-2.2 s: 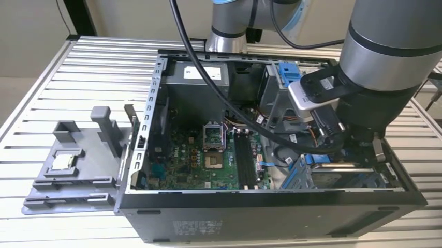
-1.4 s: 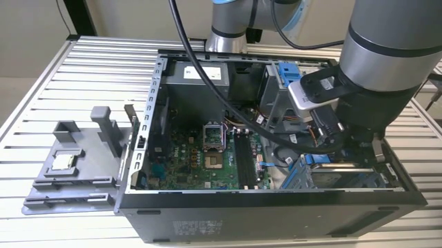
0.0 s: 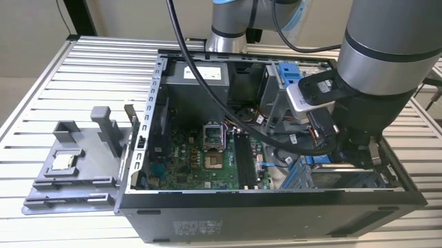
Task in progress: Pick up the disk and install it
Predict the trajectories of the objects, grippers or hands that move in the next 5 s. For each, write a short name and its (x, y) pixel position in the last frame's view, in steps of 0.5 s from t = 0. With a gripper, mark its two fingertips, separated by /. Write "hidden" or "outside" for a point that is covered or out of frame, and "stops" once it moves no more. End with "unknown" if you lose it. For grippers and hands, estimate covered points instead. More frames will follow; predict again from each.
gripper: (342, 155)/(342, 155) (342, 157)/(342, 157) (342, 157)/(342, 157) (342, 157)/(342, 157) (334, 129)/(359, 175) (338, 124)/(364, 170) (341, 119)/(369, 166) (342, 117)/(371, 164) (345, 114)/(374, 161) (350, 106)/(381, 154) (366, 128)/(366, 128)

